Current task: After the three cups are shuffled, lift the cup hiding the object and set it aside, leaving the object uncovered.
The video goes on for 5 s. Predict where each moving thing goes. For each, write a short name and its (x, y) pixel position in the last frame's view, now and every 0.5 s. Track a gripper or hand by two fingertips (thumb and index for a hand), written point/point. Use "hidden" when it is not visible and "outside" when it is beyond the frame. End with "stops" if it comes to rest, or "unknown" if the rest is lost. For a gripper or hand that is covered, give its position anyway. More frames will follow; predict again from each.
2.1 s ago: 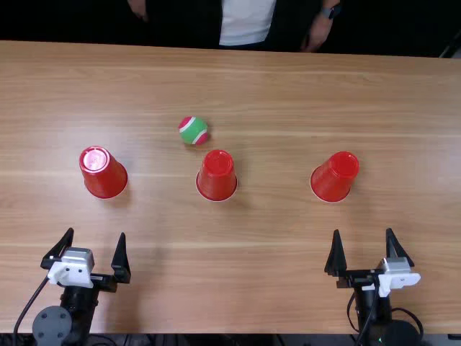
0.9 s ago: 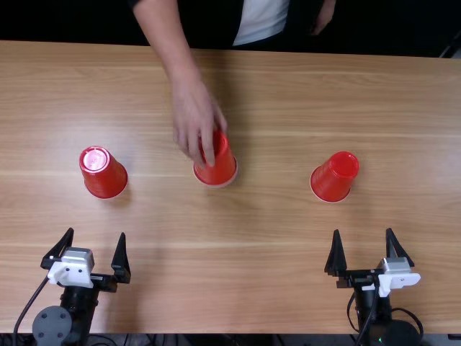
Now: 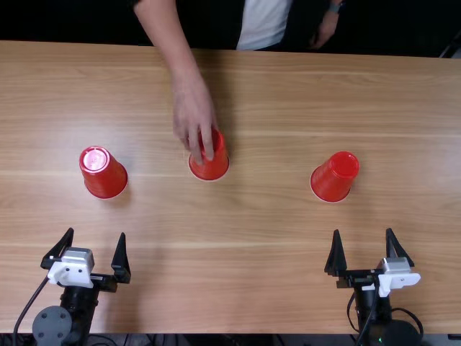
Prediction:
red plastic cup: (209, 154) (220, 177) (220, 179) (220, 179) (220, 179) (220, 179) (215, 182) (209, 186) (202, 190) (129, 185) (106, 173)
red plastic cup: (103, 173) (103, 173) (103, 173) (103, 176) (236, 230) (307, 195) (327, 179) stops
red plastic cup: (334, 177) (334, 177) (334, 177) (334, 177) (222, 134) (141, 156) (121, 161) (129, 151) (137, 142) (200, 152) (219, 177)
hand on the left: (218, 131)/(210, 159) (222, 150)/(215, 180) (112, 123)/(99, 149) (115, 129)/(103, 158) (245, 190)/(244, 214) (317, 156)/(318, 179) (291, 130)/(291, 153) (222, 116)/(219, 139) (153, 101)/(147, 124) (201, 105)/(207, 131) (212, 104)/(220, 126)
hand on the right: (310, 44)/(315, 48) (317, 44)/(321, 50) (344, 84)/(353, 104) (325, 134)/(339, 159) (228, 91)/(231, 114) (149, 112)/(135, 133) (142, 127)/(127, 152) (170, 133)/(162, 164) (197, 140)/(196, 176) (122, 128)/(122, 174) (117, 86)/(115, 124)

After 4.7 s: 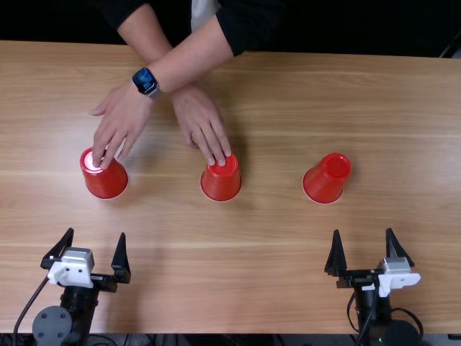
hand on the left: (221, 130)/(229, 155) (204, 81)/(211, 100) (131, 23)/(122, 29) (168, 33)/(162, 38) (148, 38)/(141, 43) (145, 41)/(138, 45) (157, 42)/(150, 46) (163, 43)/(157, 47) (166, 43)/(158, 47) stops
hand on the right: (91, 113)/(96, 164) (139, 62)/(132, 89) (317, 29)/(325, 32) (329, 40)/(336, 45) (299, 36)/(305, 40) (291, 36)/(297, 41) (302, 40)/(308, 45) (307, 42)/(314, 47) stops
robot's left gripper: (72, 228)/(121, 233) (72, 228)/(121, 233) (72, 228)/(121, 233) (72, 228)/(121, 233) (71, 229)/(121, 234) (45, 209)/(104, 212) (18, 207)/(83, 204) (25, 217)/(88, 216) (33, 222)/(94, 222) (38, 205)/(95, 205) (60, 174)/(112, 177)
robot's right gripper: (338, 229)/(389, 228) (338, 229)/(389, 228) (338, 229)/(389, 228) (339, 229)/(389, 228) (343, 228)/(395, 228) (357, 221)/(415, 221) (368, 215)/(431, 213) (358, 226)/(416, 223) (351, 238)/(406, 235) (350, 232)/(405, 229) (349, 228)/(403, 225)

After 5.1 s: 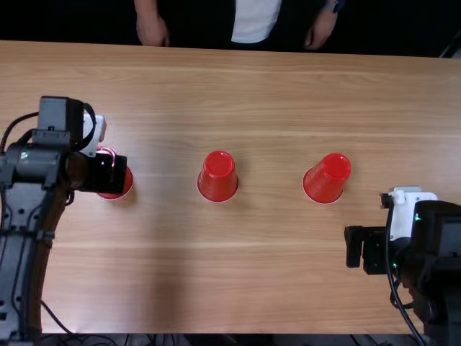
red plastic cup: (109, 173) (109, 173) (109, 173) (109, 173) (108, 174) (106, 172) (89, 167) (54, 170) (46, 182) (47, 186) (48, 190)
robot's left gripper: (65, 165)/(117, 169) (69, 151)/(119, 152) (71, 158)/(119, 158) (74, 162)/(120, 162) (81, 163)/(114, 163) (82, 163)/(112, 161) (52, 163)/(85, 156) (14, 169)/(47, 157) (14, 179)/(45, 166) (13, 186)/(53, 170) (2, 182)/(51, 163)

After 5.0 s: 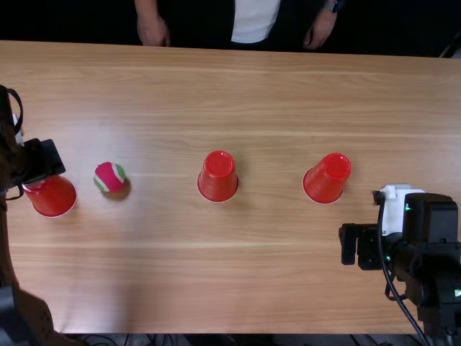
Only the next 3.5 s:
robot's left gripper: (2, 182)/(51, 163) (47, 186)/(105, 178) (54, 225)/(109, 218) (45, 242)/(98, 231) (29, 252)/(80, 236) (53, 235)/(104, 232) (54, 231)/(106, 230) (55, 231)/(106, 230)
robot's right gripper: (342, 229)/(394, 226) (341, 232)/(392, 229) (342, 233)/(394, 230) (346, 239)/(400, 236) (348, 250)/(404, 247) (348, 233)/(403, 231) (337, 230)/(388, 229) (338, 230)/(389, 229)

